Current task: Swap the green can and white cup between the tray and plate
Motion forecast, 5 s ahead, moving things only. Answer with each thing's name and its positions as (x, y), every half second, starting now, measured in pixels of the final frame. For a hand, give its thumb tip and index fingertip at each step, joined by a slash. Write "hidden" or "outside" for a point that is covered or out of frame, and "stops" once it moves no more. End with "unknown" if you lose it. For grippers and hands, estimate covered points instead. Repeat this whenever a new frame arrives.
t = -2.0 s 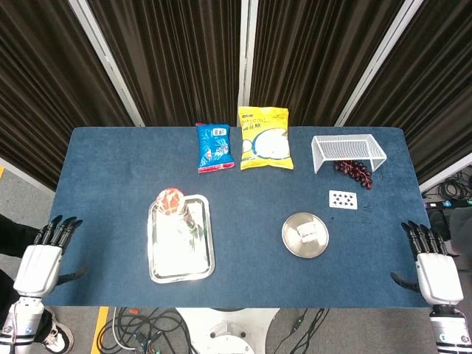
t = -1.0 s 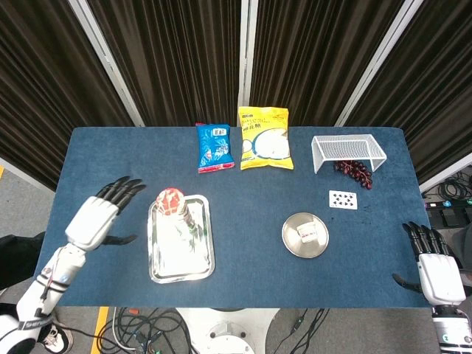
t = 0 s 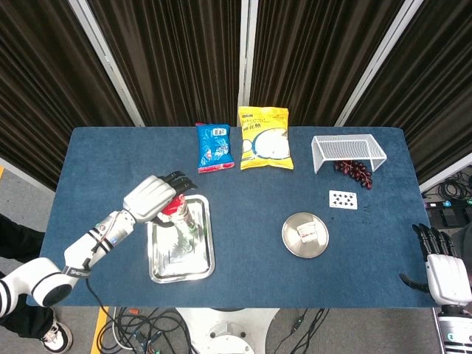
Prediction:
green can with red lid: (178, 212) (180, 211) (214, 203) (228, 199) (232, 196) stops
left robot hand: (173, 224)/(196, 187) (177, 220)/(191, 193) (212, 212)/(226, 187) (226, 208)/(242, 184) (224, 203)/(250, 173) (200, 201)/(229, 161) (133, 213)/(143, 164) (93, 248)/(88, 199) (84, 262)/(76, 213) (83, 263)/(75, 215) (82, 264)/(73, 217)
right robot hand: (400, 275)/(412, 225) (402, 274)/(415, 225) (403, 274)/(417, 225) (405, 274)/(420, 226) (405, 275)/(419, 226) (397, 272)/(408, 223) (368, 256)/(366, 207) (333, 244)/(319, 198) (316, 246)/(302, 206) (310, 243)/(300, 215) (304, 242)/(296, 219)

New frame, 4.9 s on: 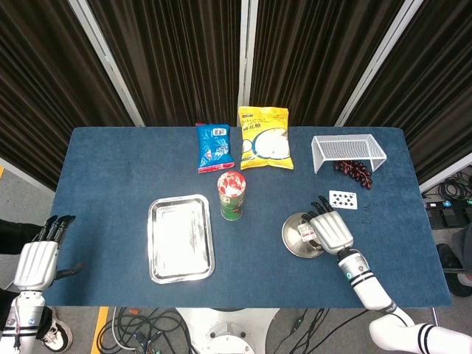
green can with red lid: (232, 195) (232, 195) (232, 195) (232, 195) (232, 195) (232, 195) (232, 195) (236, 194) (291, 205) (313, 220) (314, 223)
small white cup: (308, 232) (276, 235) (251, 249) stops
left robot hand: (83, 264)/(75, 217) (76, 265)/(65, 218) (71, 267)/(60, 219) (74, 268)/(65, 219) (75, 268)/(66, 218) (73, 267)/(64, 219) (72, 268)/(62, 219) (74, 269)/(67, 220) (86, 266)/(82, 217) (93, 264)/(89, 216) (95, 263)/(93, 215)
right robot hand: (310, 241)/(302, 218) (281, 246)/(268, 223) (256, 257)/(241, 237) (257, 254)/(237, 222) (253, 227)/(231, 182) (238, 212)/(215, 162) (236, 209)/(214, 166) (242, 206)/(226, 171) (296, 217)/(286, 184) (318, 232)/(310, 200) (321, 233)/(313, 196)

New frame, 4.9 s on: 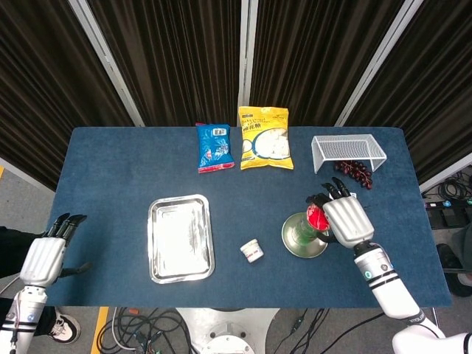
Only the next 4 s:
small white cup: (251, 251) (251, 251) (251, 251) (251, 251) (251, 251) (251, 251) (249, 253) (235, 246) (190, 238)
left robot hand: (91, 264)/(87, 216) (114, 261)/(117, 212) (163, 264)/(176, 218) (211, 269)/(235, 231) (235, 264)/(263, 239) (243, 263)/(265, 246) (242, 264)/(261, 251) (227, 257)/(246, 242) (182, 251)/(201, 235)
right robot hand: (317, 234)/(307, 201) (337, 229)/(336, 178) (371, 225)/(386, 165) (397, 222)/(423, 162) (412, 220)/(447, 161) (421, 221)/(456, 161) (420, 221)/(455, 162) (418, 221)/(453, 162) (399, 225)/(429, 168)

